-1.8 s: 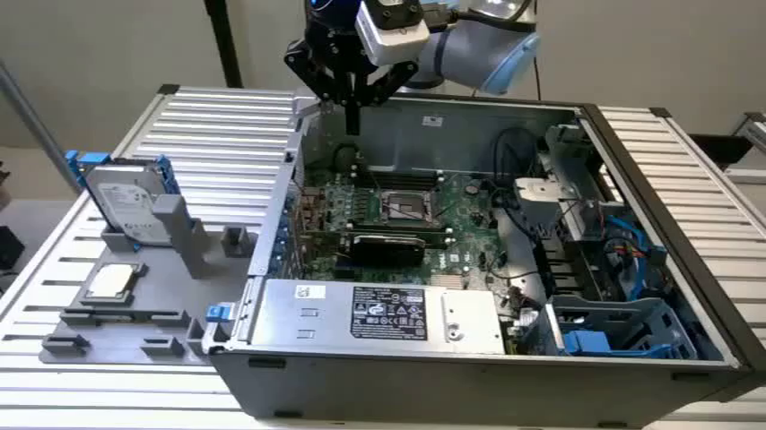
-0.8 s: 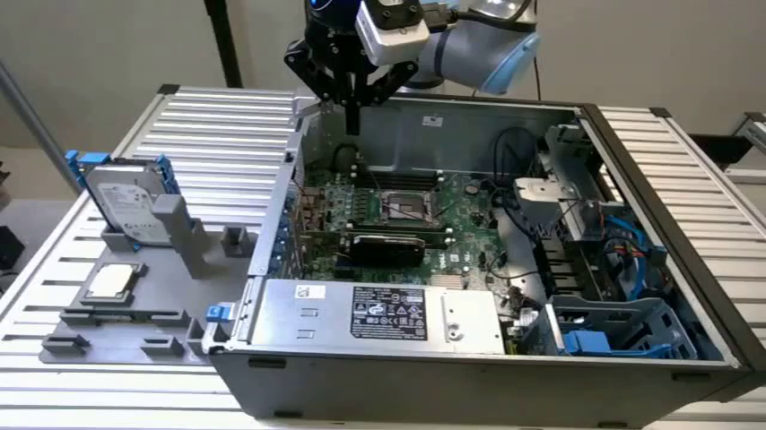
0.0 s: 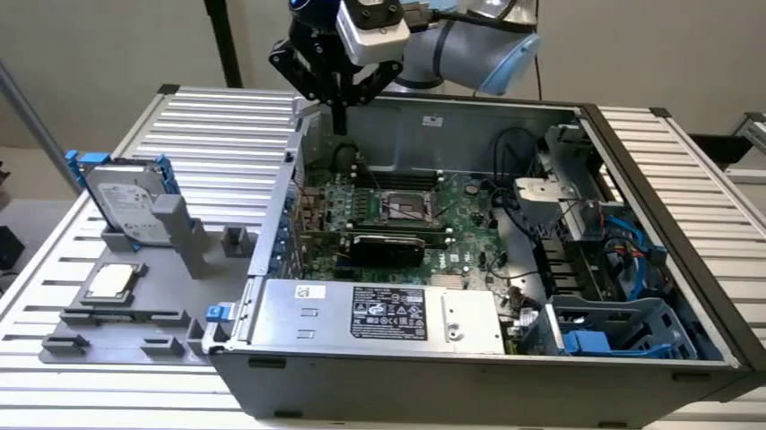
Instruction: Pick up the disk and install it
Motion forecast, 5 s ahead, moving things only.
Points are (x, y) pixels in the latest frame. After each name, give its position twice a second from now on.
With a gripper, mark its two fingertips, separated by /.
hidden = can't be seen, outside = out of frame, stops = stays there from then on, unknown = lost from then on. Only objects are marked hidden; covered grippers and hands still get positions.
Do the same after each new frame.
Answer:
gripper: (340, 132)/(340, 132) (319, 132)/(319, 132) (298, 132)/(298, 132) (278, 132)/(278, 132) (257, 131)/(257, 131) (236, 131)/(236, 131) (216, 131)/(216, 131) (195, 131)/(195, 131) (174, 131)/(174, 131) (155, 133)/(155, 133) (135, 134)/(135, 134)

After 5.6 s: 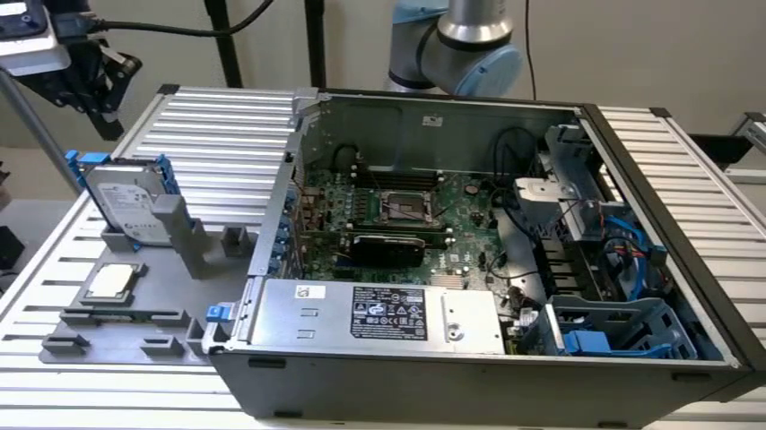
gripper: (112, 137)/(112, 137) (95, 138)/(95, 138) (89, 137)/(89, 137) (87, 136)/(87, 136) (86, 135)/(86, 135) (86, 135)/(86, 135) (86, 136)/(86, 136) (85, 137)/(85, 137) stops

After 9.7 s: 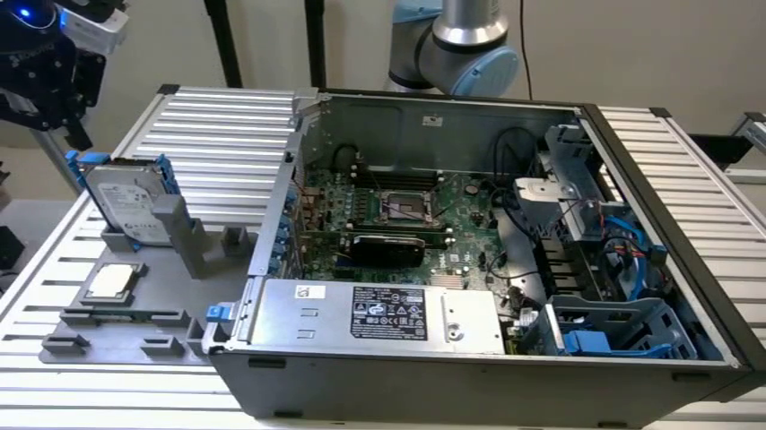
gripper: (81, 147)/(81, 147) (81, 147)/(81, 147) (81, 147)/(81, 147) (81, 146)/(81, 146) (81, 146)/(81, 146) (82, 145)/(82, 145) (83, 145)/(83, 145) (85, 143)/(85, 143) (99, 115)/(60, 158) stops

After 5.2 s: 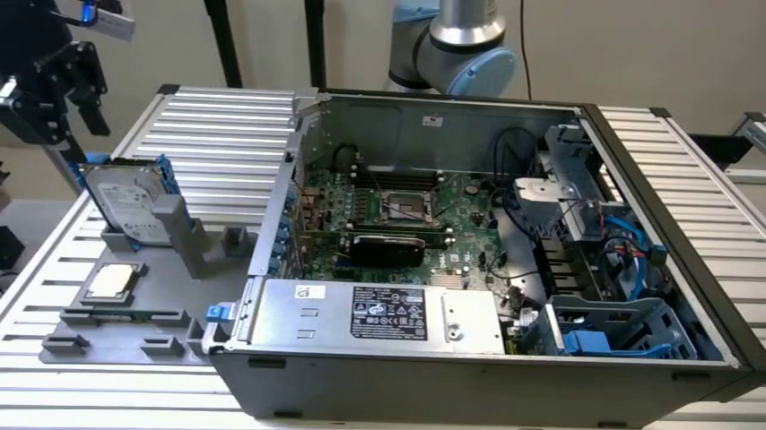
gripper: (103, 120)/(64, 164) (106, 127)/(68, 171) (109, 134)/(73, 178) (112, 140)/(76, 184) (114, 146)/(79, 190) (115, 150)/(81, 195) (115, 151)/(83, 196) (115, 152)/(83, 197) (115, 153)/(83, 198) (115, 154)/(83, 199) (110, 170)/(95, 191)

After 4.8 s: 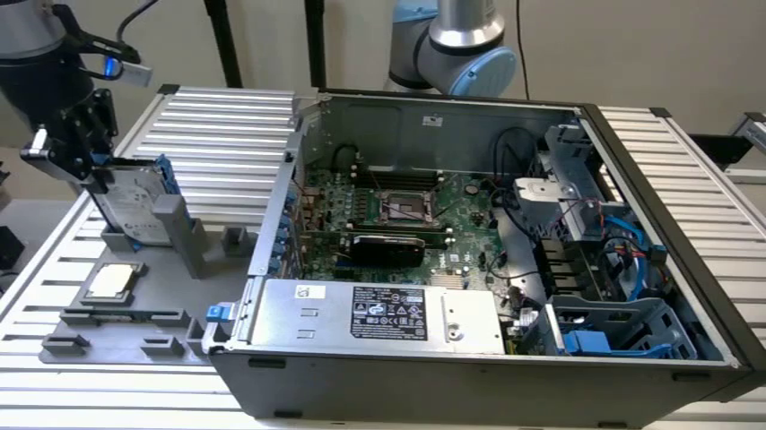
hard disk in blue caddy: (134, 201) (134, 201) (133, 201) (133, 201) (133, 202) (133, 202) (133, 202) (133, 202) (132, 199) (129, 193) (126, 187)
gripper: (115, 155)/(84, 200) (105, 184)/(105, 184) (105, 184)/(105, 184) (105, 184)/(105, 184) (104, 185)/(104, 185) (104, 186)/(104, 186) (103, 186)/(103, 186) (103, 186)/(103, 186) (103, 185)/(103, 185) (101, 182)/(101, 182) (95, 172)/(95, 172)

